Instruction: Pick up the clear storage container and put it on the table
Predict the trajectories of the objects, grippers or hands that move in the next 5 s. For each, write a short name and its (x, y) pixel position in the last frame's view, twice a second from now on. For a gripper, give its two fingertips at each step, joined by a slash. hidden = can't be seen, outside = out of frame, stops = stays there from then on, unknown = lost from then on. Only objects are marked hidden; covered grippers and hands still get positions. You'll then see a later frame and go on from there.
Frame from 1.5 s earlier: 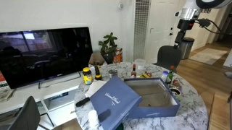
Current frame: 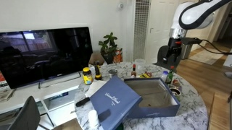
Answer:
clear storage container: (149, 96) (149, 96) (149, 96) (149, 96) (149, 96) (149, 96) (150, 94) (152, 84) (153, 74) (153, 63) (154, 51)
gripper: (174, 62)/(165, 64) (175, 72)/(167, 74) (169, 79)/(159, 82) (165, 83)/(155, 85) (162, 86)/(155, 88) (162, 88)/(161, 89) (164, 88)/(164, 88) (165, 82)/(165, 82) (164, 69)/(164, 69) (167, 62)/(166, 62) (170, 47)/(170, 46)

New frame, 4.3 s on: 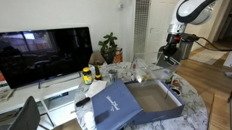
clear storage container: (154, 68) (152, 54) (160, 43) (157, 45) (158, 47) (161, 50) (160, 55) (159, 58) (159, 61) (157, 63) (157, 64)
gripper: (167, 62)/(167, 62) (167, 51)/(166, 51) (175, 43)/(175, 43) (173, 45)/(172, 45) (173, 47)/(172, 47) (175, 50)/(174, 49) (167, 56)/(167, 55) (167, 57)/(167, 57) (167, 63)/(167, 63) (165, 65)/(165, 65) (168, 64)/(164, 62)

